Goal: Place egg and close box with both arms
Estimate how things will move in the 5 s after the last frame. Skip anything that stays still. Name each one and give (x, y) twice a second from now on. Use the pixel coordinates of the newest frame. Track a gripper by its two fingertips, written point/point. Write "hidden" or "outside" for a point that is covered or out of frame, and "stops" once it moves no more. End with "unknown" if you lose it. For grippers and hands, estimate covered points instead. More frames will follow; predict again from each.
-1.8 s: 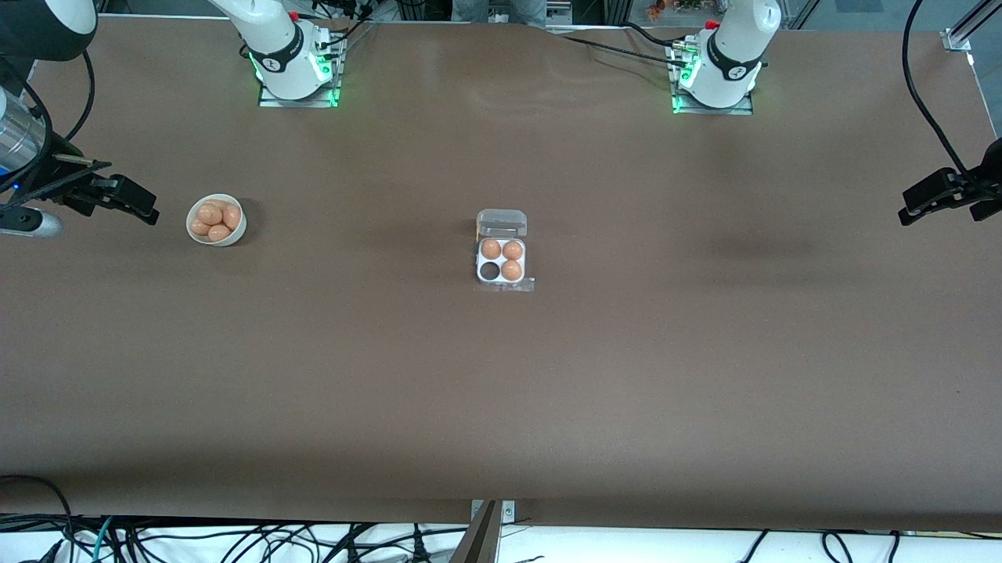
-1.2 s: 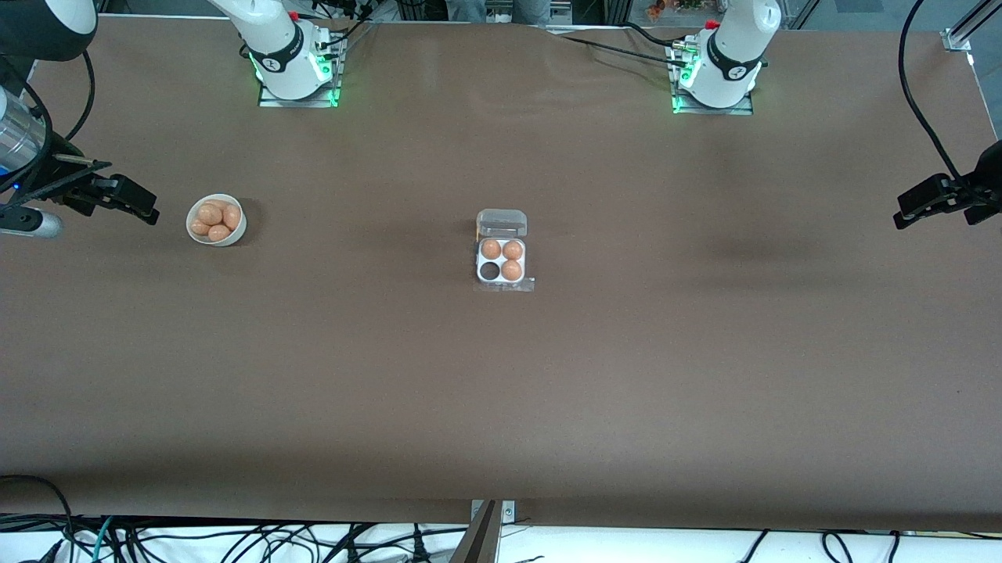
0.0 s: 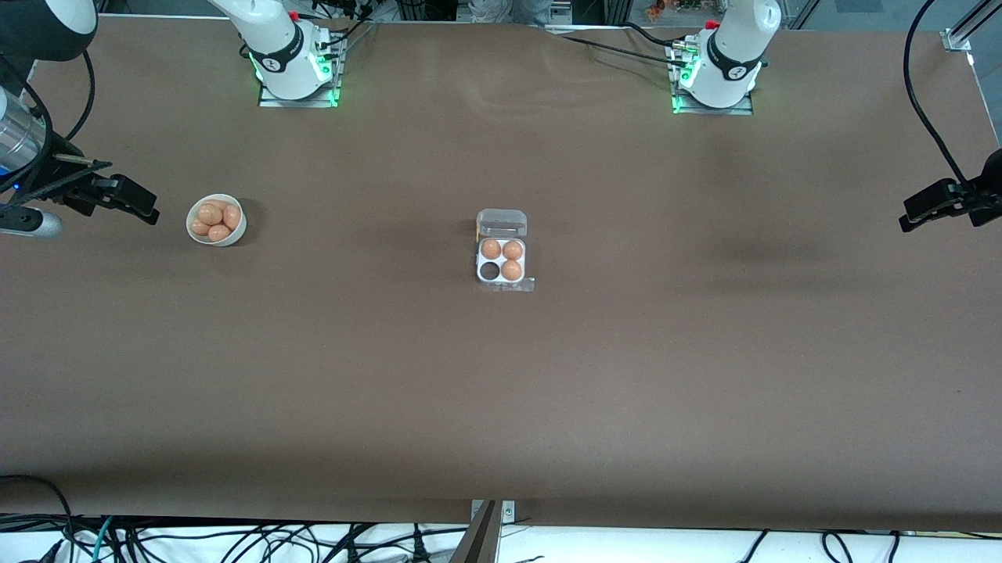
robot's right gripper: (94, 211)/(153, 219) (94, 211)/(153, 219) (94, 211)/(153, 219) (107, 207)/(164, 215) (143, 200)/(195, 208) (170, 203)/(218, 209) (166, 197)/(209, 198) (182, 205)/(223, 204) (190, 210)/(229, 209) stops

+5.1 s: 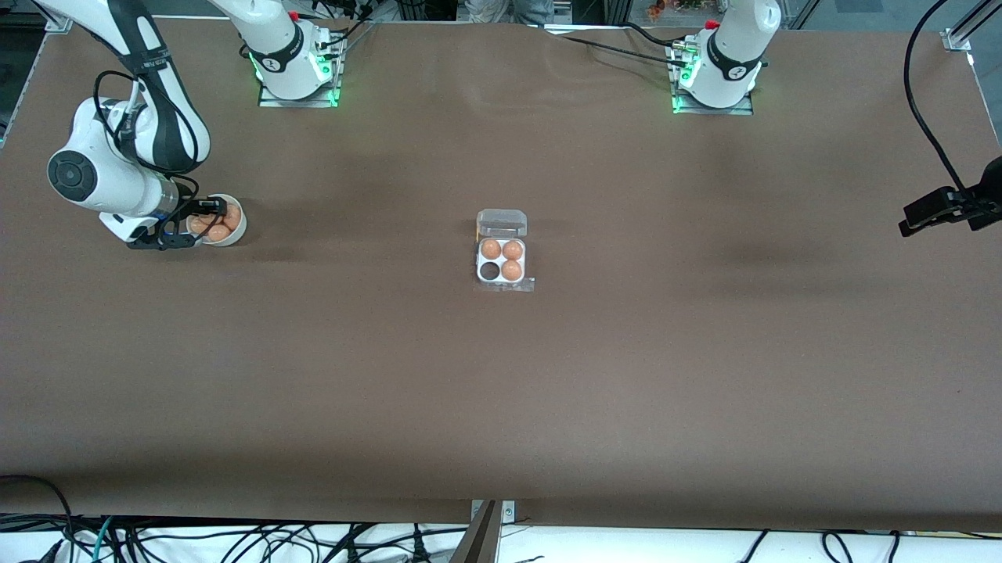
brown egg: (210, 214) (207, 214) (198, 214) hidden hidden hidden hidden (493, 266) stops
robot's right gripper: (199, 212)/(223, 211) (200, 212)/(220, 212) (184, 212)/(206, 212) (214, 223)/(237, 222) (309, 246)/(331, 249) (401, 244)/(422, 251) (464, 257)/(483, 267) (484, 248)/(502, 259) (486, 250)/(504, 260) (483, 252)/(508, 268) (470, 266)/(503, 288)

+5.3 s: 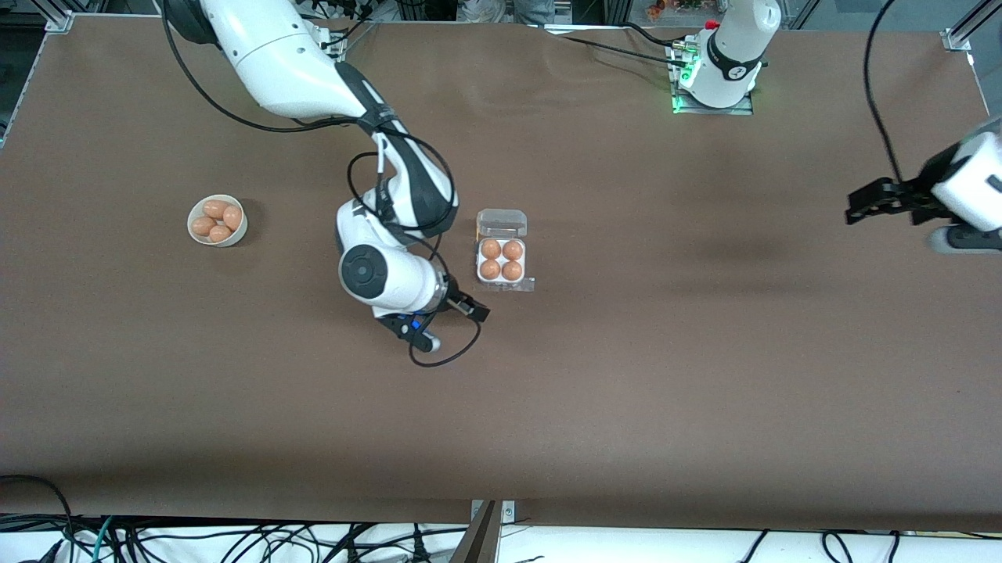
robot's left gripper: (849, 218)/(909, 217) (733, 207)/(759, 208) (650, 192)/(654, 193) (591, 183)/(594, 183) (545, 179)/(548, 179) (511, 174)/(513, 174) (498, 188)/(500, 188) (502, 221)/(505, 220) (535, 260)/(555, 256) (659, 307)/(709, 301) (731, 332)/(785, 323)
robot's right gripper: (446, 288)/(480, 309) (361, 310)/(399, 328) (249, 322)/(296, 330) (119, 266)/(176, 271) (67, 195)/(128, 202) (80, 204)/(140, 210) stops

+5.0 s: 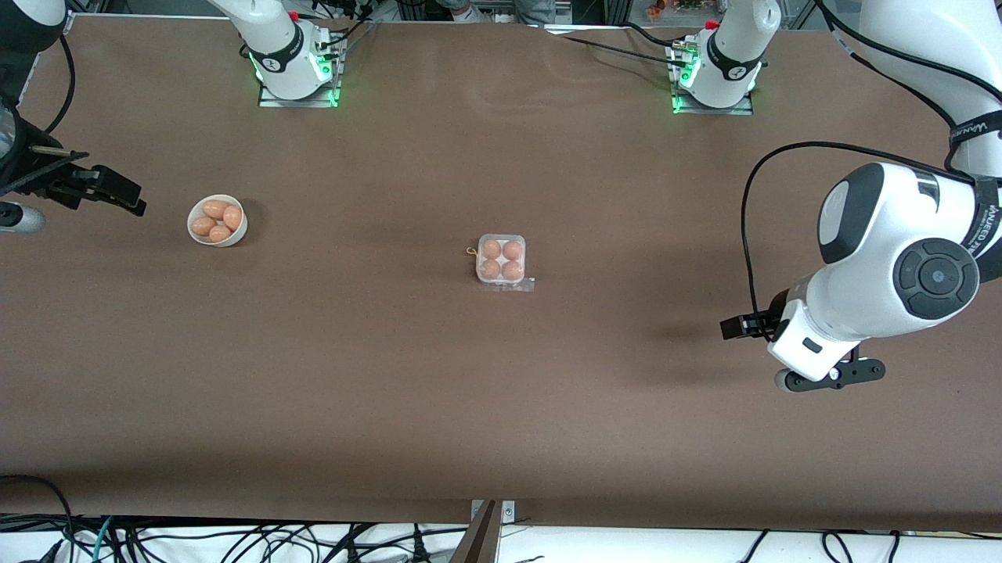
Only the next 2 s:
robot's left gripper: (731, 332)/(785, 323) (802, 326)/(862, 326) (823, 265)/(886, 264) (824, 243)/(887, 243) (815, 238)/(875, 238)

